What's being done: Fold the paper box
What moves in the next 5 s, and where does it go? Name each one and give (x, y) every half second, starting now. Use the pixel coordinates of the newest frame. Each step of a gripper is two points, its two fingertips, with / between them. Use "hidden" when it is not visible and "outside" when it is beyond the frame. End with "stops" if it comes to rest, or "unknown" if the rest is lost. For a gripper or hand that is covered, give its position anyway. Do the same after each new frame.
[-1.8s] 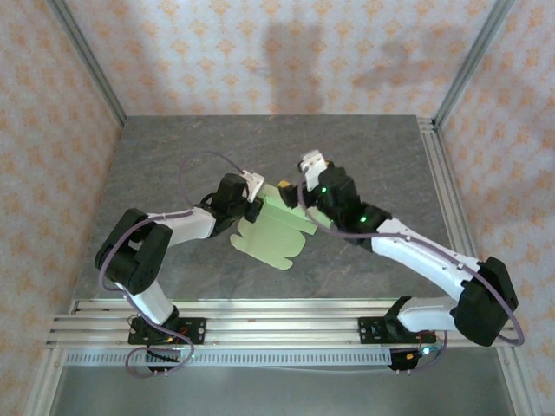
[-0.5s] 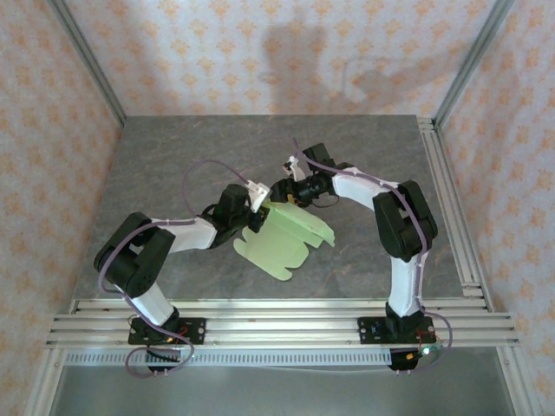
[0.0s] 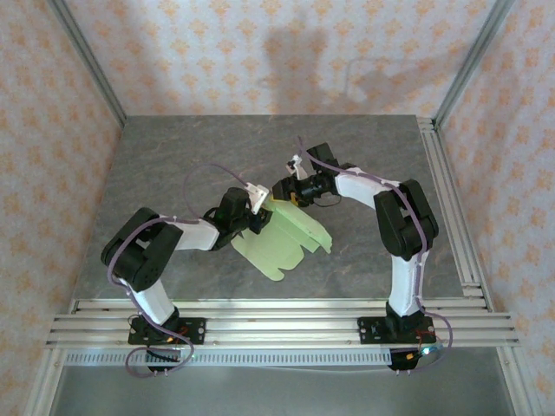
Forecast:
light green paper box: (281, 235) (279, 235) (284, 229) (287, 214) (289, 189) (288, 176) (285, 170) (283, 167) (285, 169) (287, 171) (289, 179)
robot's left gripper: (264, 207)/(270, 211) (268, 207)/(271, 209) (271, 208)/(272, 208) (269, 198)/(269, 199) (267, 182)/(267, 182) (270, 176)/(270, 176) (273, 172)/(273, 172) (272, 170)/(273, 170) (270, 170)/(270, 169) (270, 170)/(270, 170) (263, 175)/(263, 175)
robot's right gripper: (271, 199)/(281, 203) (271, 199)/(281, 204) (274, 197)/(287, 203) (323, 166)/(337, 175) (338, 175)/(349, 185) (326, 166)/(334, 173) (302, 169)/(310, 177) (292, 166)/(300, 173) (319, 151)/(325, 157) (304, 155)/(308, 159) (308, 165)/(308, 165)

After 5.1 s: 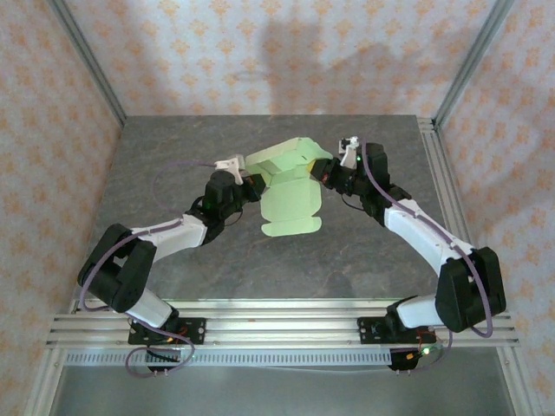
light green paper box: (289, 180) (288, 183) (279, 182) (271, 185) stops
robot's left gripper: (263, 176)/(263, 176) (261, 178)/(261, 178) (252, 180)/(252, 180) (239, 182)/(240, 182) stops
robot's right gripper: (309, 168)/(309, 168) (308, 172)/(308, 172) (313, 165)/(325, 172) (294, 139)/(313, 141) (259, 144)/(277, 143) (261, 155)/(277, 154) (263, 153)/(278, 153) (264, 156)/(271, 157) (261, 155)/(269, 156) (257, 157)/(271, 158) (268, 147)/(286, 148)

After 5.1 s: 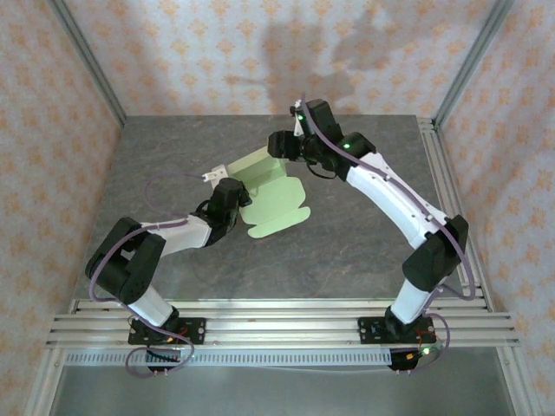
light green paper box: (269, 185) (273, 182) (277, 186) (278, 188) (278, 187) (279, 185) stops
robot's left gripper: (239, 185)/(239, 185) (245, 180)/(246, 180) (258, 181)/(258, 181) stops
robot's right gripper: (272, 145)/(291, 145) (329, 129)/(344, 133) (306, 142)/(316, 139) (293, 162)/(300, 158) (284, 167)/(291, 161) (285, 159)/(291, 153) (283, 154)/(287, 151) (283, 153)/(287, 149) (286, 151)/(291, 147) (289, 149)/(294, 145) (290, 148)/(293, 145)

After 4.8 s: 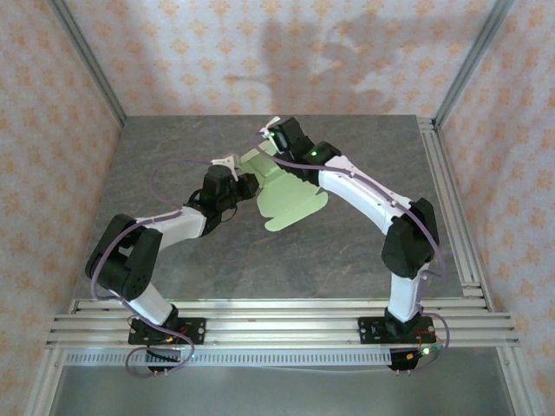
light green paper box: (281, 183) (282, 181) (280, 182) (279, 181) (278, 180) (277, 179) (271, 177) (258, 189) (246, 208) (239, 213) (236, 211)
robot's left gripper: (257, 178)/(257, 178) (257, 178)/(257, 178) (257, 178)/(257, 177) (257, 178)/(257, 178) (256, 178)/(256, 178) (253, 175)/(254, 175) (251, 175)/(251, 175) (233, 172)/(233, 172) (224, 199)/(224, 200) (220, 207)/(220, 208) (213, 209)/(213, 209)
robot's right gripper: (289, 149)/(293, 145) (291, 144)/(292, 143) (289, 142)/(291, 139) (289, 142)/(291, 140) (287, 145)/(294, 140) (280, 148)/(305, 132) (303, 147)/(326, 139) (304, 150)/(326, 143) (304, 153)/(326, 148) stops

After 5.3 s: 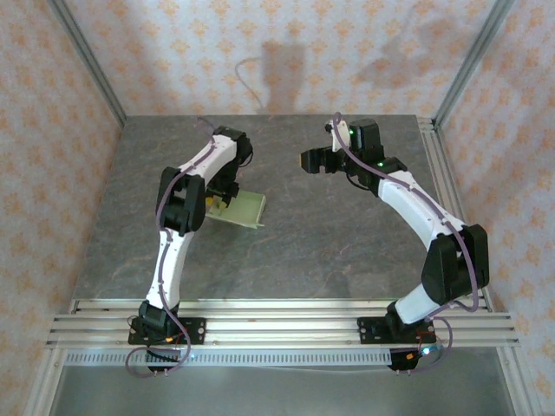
light green paper box: (235, 209) (235, 209) (235, 209) (235, 209) (237, 205) (241, 199) (258, 186) (278, 192) stops
robot's left gripper: (211, 205)/(218, 207) (200, 185)/(223, 191) (147, 187)/(183, 178) (141, 241)/(164, 219) (177, 245)/(195, 226) (192, 215)/(210, 199) (221, 178)/(240, 168) (262, 181)/(282, 176) (206, 182)/(231, 169) (192, 220)/(220, 209) (192, 221)/(220, 211)
robot's right gripper: (303, 158)/(325, 152) (300, 162)/(323, 155) (281, 172)/(303, 162) (273, 167)/(295, 157) (274, 166)/(297, 156) (287, 169)/(311, 159) (299, 166)/(324, 158) (314, 161)/(339, 158) (305, 183)/(328, 176) (297, 190)/(309, 187) (300, 194)/(304, 193)

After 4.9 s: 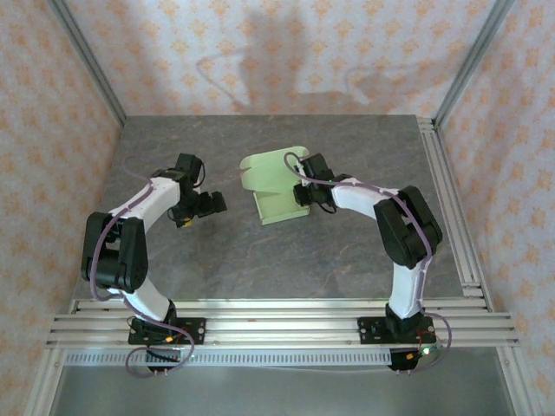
light green paper box: (279, 187) (281, 189) (282, 169) (285, 162) (286, 164) (284, 167) (282, 171) (289, 173) (297, 183) (300, 193) (300, 189)
robot's left gripper: (192, 221)/(220, 211) (190, 224)/(219, 214) (213, 218)/(236, 206) (266, 193)/(275, 188) (271, 194)/(280, 189) (271, 195)/(280, 189) (267, 200)/(277, 194) (255, 215)/(267, 208) (221, 211)/(235, 205) (214, 211)/(229, 205) (215, 210)/(232, 204)
robot's right gripper: (299, 194)/(305, 193) (303, 193)/(304, 193) (303, 168)/(303, 168) (290, 171)/(291, 171) (288, 178)/(288, 178) (287, 177)/(287, 177) (290, 178)/(290, 178) (304, 178)/(304, 178) (320, 190)/(320, 190) (322, 201)/(322, 201) (318, 197)/(326, 196)

